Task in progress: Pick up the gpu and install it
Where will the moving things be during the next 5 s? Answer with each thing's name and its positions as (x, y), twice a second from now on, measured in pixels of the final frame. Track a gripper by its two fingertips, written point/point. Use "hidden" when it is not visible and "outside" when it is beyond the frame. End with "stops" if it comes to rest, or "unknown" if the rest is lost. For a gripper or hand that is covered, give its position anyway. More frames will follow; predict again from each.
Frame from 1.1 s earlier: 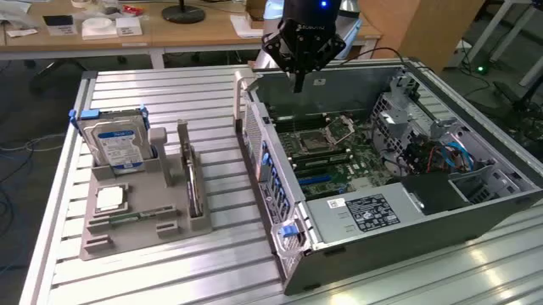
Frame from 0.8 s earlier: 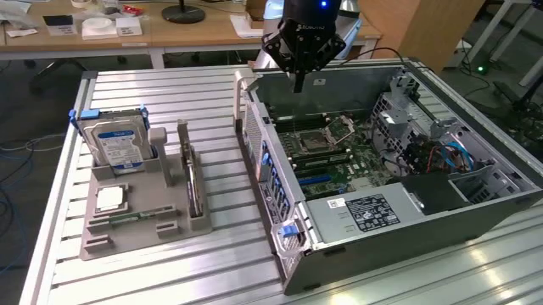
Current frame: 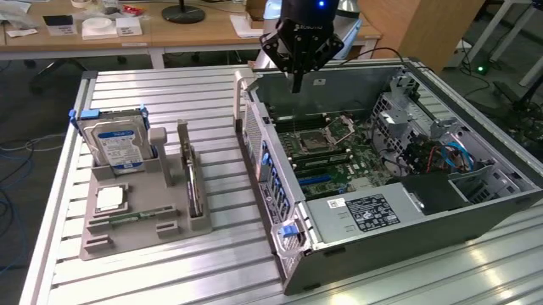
gripper: (294, 89)/(293, 89) (293, 89)/(292, 89) (292, 90)/(291, 90) (290, 90)/(290, 90) (289, 90)/(289, 90) (287, 90)/(287, 90) (285, 90)/(285, 90) (283, 90)/(283, 90) (280, 91)/(279, 91) (276, 91)/(275, 91) (272, 91)/(271, 91)

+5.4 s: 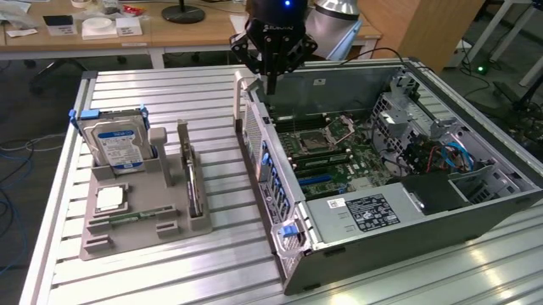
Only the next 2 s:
gripper: (269, 92)/(268, 92) (264, 92)/(264, 92) (260, 92)/(260, 92) (254, 93)/(254, 93) (250, 93)/(249, 93)

